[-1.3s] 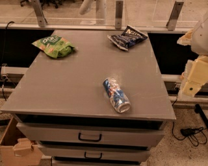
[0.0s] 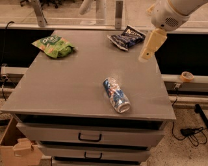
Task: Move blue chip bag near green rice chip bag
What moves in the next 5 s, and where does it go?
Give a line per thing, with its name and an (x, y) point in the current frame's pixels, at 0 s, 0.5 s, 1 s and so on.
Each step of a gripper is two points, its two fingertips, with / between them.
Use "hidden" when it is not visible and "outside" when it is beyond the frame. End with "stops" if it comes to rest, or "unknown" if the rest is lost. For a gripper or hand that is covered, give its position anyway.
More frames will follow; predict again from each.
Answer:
blue Kettle chip bag: (128, 38) (128, 38) (128, 38) (128, 38) (128, 38) (126, 38) (125, 37) (124, 35) (124, 24) (123, 23) (113, 24)
robot gripper with yellow fingers: (142, 60)/(147, 12) (139, 61)/(146, 14) (128, 57)/(143, 20) (121, 52)/(134, 27) (116, 47)/(127, 31) (117, 45)/(125, 33) (118, 42)/(124, 35) (120, 38)/(122, 35) (124, 26)/(125, 24) (123, 24)/(125, 22) (113, 25)/(115, 23)

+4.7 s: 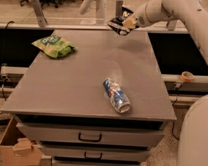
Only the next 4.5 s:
blue Kettle chip bag: (123, 22) (108, 24) (91, 28) (85, 33) (81, 38) (83, 43) (86, 47) stops
robot gripper with yellow fingers: (123, 24)/(124, 21) (109, 26)/(110, 23) (93, 30)/(95, 27) (86, 35)/(88, 31) (83, 39)/(84, 35) (80, 43)/(82, 35) (83, 46)/(89, 27) (94, 38)/(103, 14) (115, 17)/(125, 0) outside

